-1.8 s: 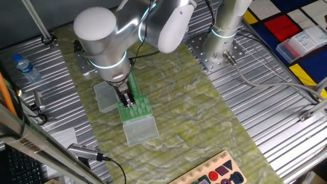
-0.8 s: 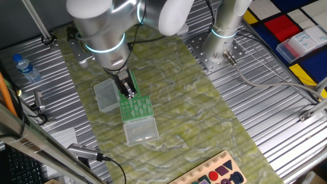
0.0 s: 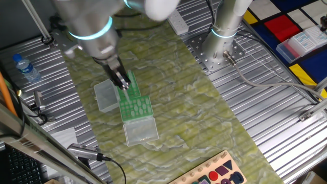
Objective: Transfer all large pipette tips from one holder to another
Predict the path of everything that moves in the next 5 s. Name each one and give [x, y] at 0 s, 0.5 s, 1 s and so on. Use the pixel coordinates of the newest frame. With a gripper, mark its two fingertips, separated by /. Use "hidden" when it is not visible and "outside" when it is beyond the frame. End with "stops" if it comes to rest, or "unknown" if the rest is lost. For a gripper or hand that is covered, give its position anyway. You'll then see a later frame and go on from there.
clear large pipette tip: [126, 94] [126, 88] [128, 83] [131, 79] stops
gripper: [125, 88]/[124, 87] [119, 79]/[118, 77] [124, 75]/[123, 73] [129, 72]/[127, 71] [129, 71]/[127, 69] [128, 71]/[127, 69] [128, 71]/[127, 69] [129, 71]/[128, 70] [130, 73]/[129, 72] [133, 78]/[127, 72] [132, 91]/[126, 84]

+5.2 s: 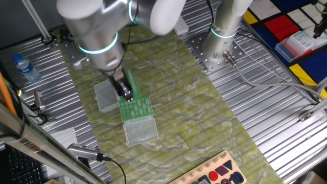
gripper: [129, 99]/[124, 91] [128, 109]/[123, 101] [129, 112]/[125, 105] [129, 111]/[126, 105] [130, 112]/[125, 105] [132, 115]/[127, 108] [135, 116]/[130, 108] [134, 115]/[132, 111] [134, 115]/[132, 112] [134, 112]/[133, 111] [132, 109]/[131, 107]

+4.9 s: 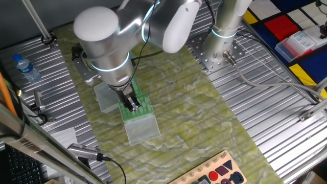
clear large pipette tip: [134, 112] [133, 112] [128, 108] [125, 101] [124, 90] [130, 85] stops
gripper: [133, 109]/[132, 107] [131, 107]/[130, 105] [125, 102]/[123, 101] [120, 92]/[118, 91] [118, 84]/[117, 83] [126, 76]/[125, 75] stops

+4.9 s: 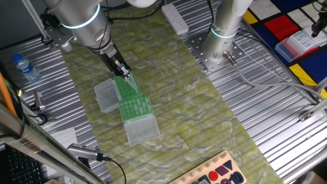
gripper: [126, 78]/[125, 77] [126, 78]/[124, 77] [126, 78]/[124, 77] [130, 79]/[129, 78] [131, 80]/[128, 78] [134, 86]/[127, 79] [134, 98]/[129, 92] [135, 108]/[130, 101] [137, 109]/[132, 102] [136, 108]/[134, 105] [137, 109]/[134, 105]

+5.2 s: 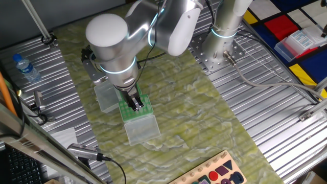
clear large pipette tip: [137, 109] [137, 109] [136, 108] [132, 103] [127, 96] [125, 90] [123, 84] [122, 78] [120, 71] [120, 67] [122, 68]
gripper: [136, 108]/[135, 107] [136, 106]/[135, 105] [132, 103]/[131, 102] [128, 95]/[127, 93] [123, 87]/[121, 86] [120, 80]/[118, 79] [117, 71]/[114, 70] [114, 62]/[112, 62] [116, 60]/[114, 60] [118, 60]/[116, 60] [120, 61]/[117, 61]

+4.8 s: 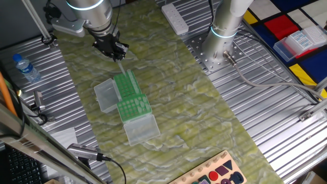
clear large pipette tip: [122, 68] [123, 68] [125, 73] [127, 76] hidden hidden hidden hidden hidden hidden hidden
gripper: [119, 61]/[117, 60] [120, 62]/[118, 61] [122, 62]/[117, 61] [126, 72]/[112, 68] [127, 88]/[118, 82] [135, 104]/[128, 98] [137, 109]/[133, 105] [140, 110]/[137, 107] stops

